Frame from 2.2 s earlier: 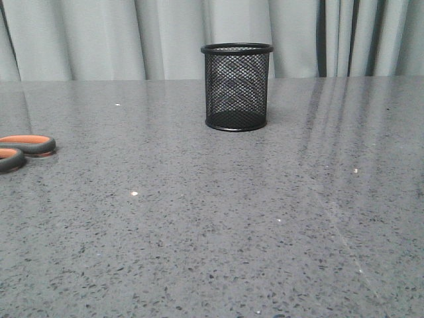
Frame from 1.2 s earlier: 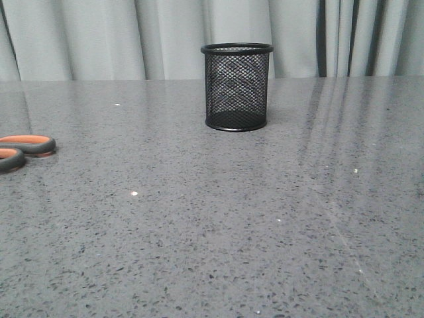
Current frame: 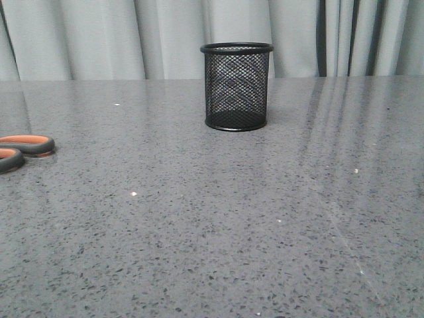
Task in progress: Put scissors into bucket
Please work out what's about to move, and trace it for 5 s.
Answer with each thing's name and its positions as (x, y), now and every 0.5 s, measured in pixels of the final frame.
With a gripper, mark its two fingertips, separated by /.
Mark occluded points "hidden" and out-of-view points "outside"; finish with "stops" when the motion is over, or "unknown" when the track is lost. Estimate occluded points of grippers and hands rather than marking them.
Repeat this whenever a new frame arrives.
grey and orange scissors: (20, 150) (20, 150) (20, 150) (20, 150) (20, 150) (20, 150) (20, 150) (21, 151) (28, 119) (34, 70) hidden
robot's left gripper: outside outside outside outside outside outside outside outside outside (7, 27)/outside outside

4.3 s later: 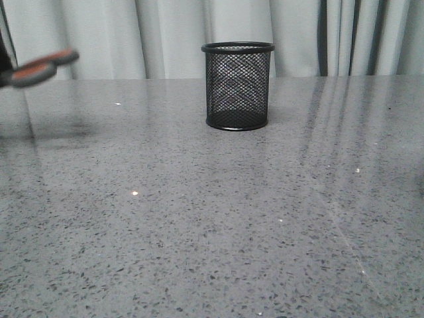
grey and orange scissors: (34, 70) hidden hidden hidden hidden hidden hidden (254, 19) (252, 25) (258, 37) (260, 44)

